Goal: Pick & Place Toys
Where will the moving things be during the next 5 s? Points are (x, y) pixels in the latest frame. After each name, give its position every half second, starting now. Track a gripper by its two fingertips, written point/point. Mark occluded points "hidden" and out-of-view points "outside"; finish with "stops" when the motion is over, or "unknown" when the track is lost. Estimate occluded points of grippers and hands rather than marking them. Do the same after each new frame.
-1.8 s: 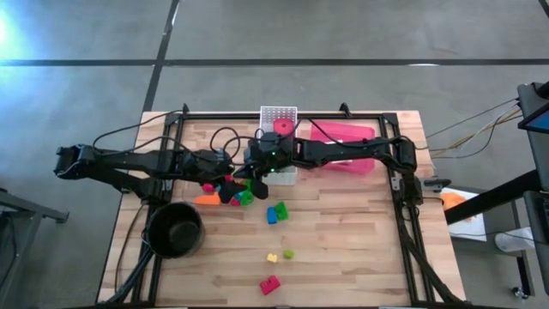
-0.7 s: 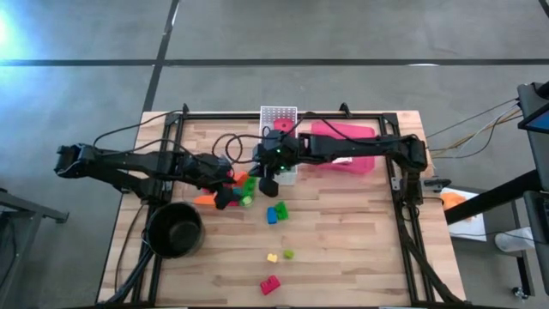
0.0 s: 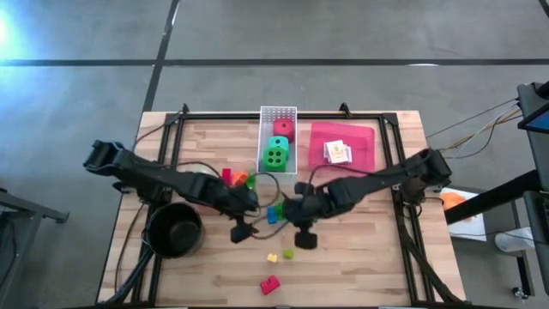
robot's left gripper: (256, 212)/(257, 233) (252, 213)/(257, 233) (261, 214)/(264, 236) (270, 238)/(266, 261) (275, 248)/(270, 271) (275, 248)/(269, 271) (274, 250)/(270, 266) (276, 257)/(275, 263) (274, 257)/(274, 262) (259, 204)/(261, 209) (238, 165)/(241, 168)
robot's right gripper: (290, 220)/(290, 220) (313, 239)/(313, 239) (315, 232)/(315, 232) stops

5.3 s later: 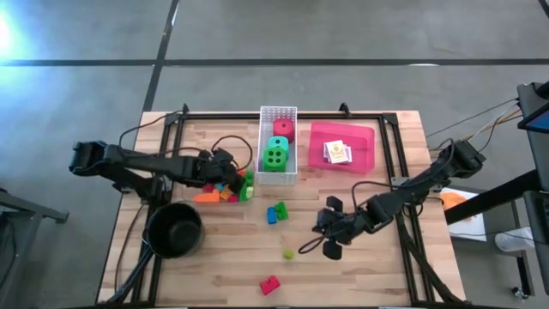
robot's left gripper: (232, 166)/(235, 168) (234, 174)/(237, 177) (235, 174)/(238, 177) (234, 174)/(239, 178) (235, 170)/(244, 180) (248, 175)/(256, 189) (264, 198)/(266, 215) (273, 206)/(274, 223) (271, 209)/(272, 225) (270, 211)/(272, 227) (277, 214)/(276, 229)
robot's right gripper: (312, 231)/(312, 231) (311, 228)/(311, 228) (309, 227)/(309, 226) (309, 225)/(309, 225) (309, 225)/(309, 225) (309, 225)/(309, 225) (309, 225)/(309, 225) (307, 223)/(307, 223) (303, 223)/(303, 223) (322, 201)/(322, 201) (324, 201)/(324, 201)

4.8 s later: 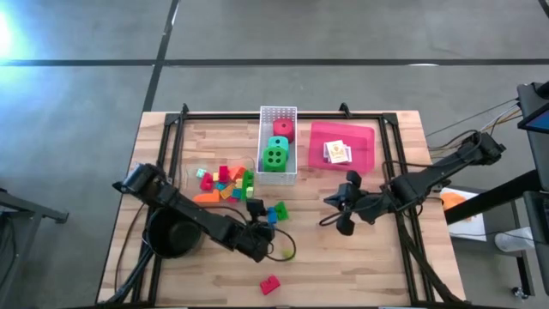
blue block: (272, 215) (272, 215) (272, 215) (272, 215) (272, 214) (274, 218) (262, 199) (250, 180) stops
robot's left gripper: (272, 211)/(274, 227) (276, 212)/(275, 226) (273, 209)/(273, 223) (272, 208)/(273, 221) (273, 213)/(273, 217) (273, 217)/(273, 217) (272, 205)/(272, 206) (249, 178)/(249, 178) (243, 172)/(243, 172) (243, 177)/(244, 177) (244, 177)/(244, 177)

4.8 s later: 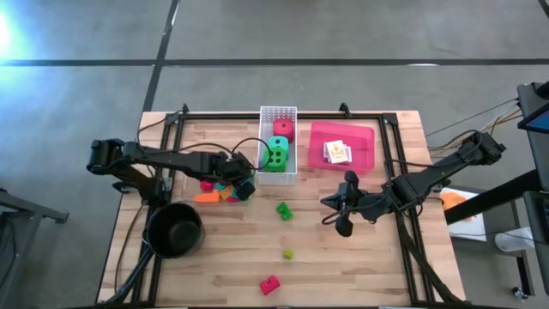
robot's left gripper: (244, 177)/(244, 177) (244, 177)/(244, 177) (245, 174)/(250, 179) (238, 174)/(245, 181) (239, 176)/(246, 184) (257, 224)/(258, 236) (264, 266)/(263, 279) (265, 277)/(266, 290) (267, 281)/(268, 293) (266, 281)/(268, 293) (264, 275)/(265, 286)

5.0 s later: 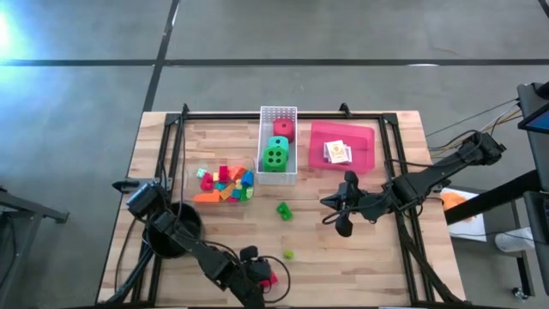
red block: (269, 279) (269, 272) (269, 267) (269, 264) (266, 261) (261, 246) hidden hidden hidden hidden hidden
robot's left gripper: (264, 275)/(265, 286) (264, 268)/(265, 275) (265, 263)/(265, 270) (264, 262)/(264, 265) (264, 261)/(265, 265) (258, 244)/(259, 247) (248, 200)/(250, 204) (235, 172)/(237, 175) (231, 176)/(233, 179) (229, 181)/(231, 184) (230, 181)/(231, 184)

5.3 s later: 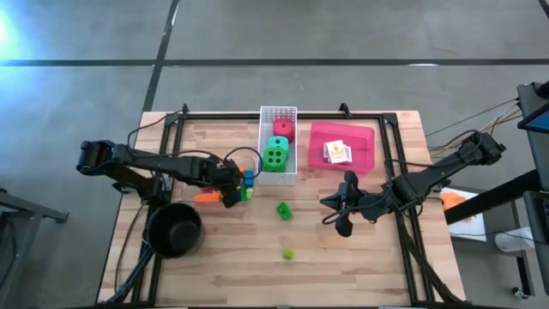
robot's left gripper: (229, 179)/(233, 186) (228, 176)/(236, 187) (247, 193)/(249, 207) (268, 227)/(266, 243) (285, 243)/(281, 258) (288, 246)/(284, 261) (291, 251)/(287, 266) (292, 252)/(288, 267) (290, 256)/(289, 261) (288, 257)/(287, 262) (278, 250)/(277, 255)

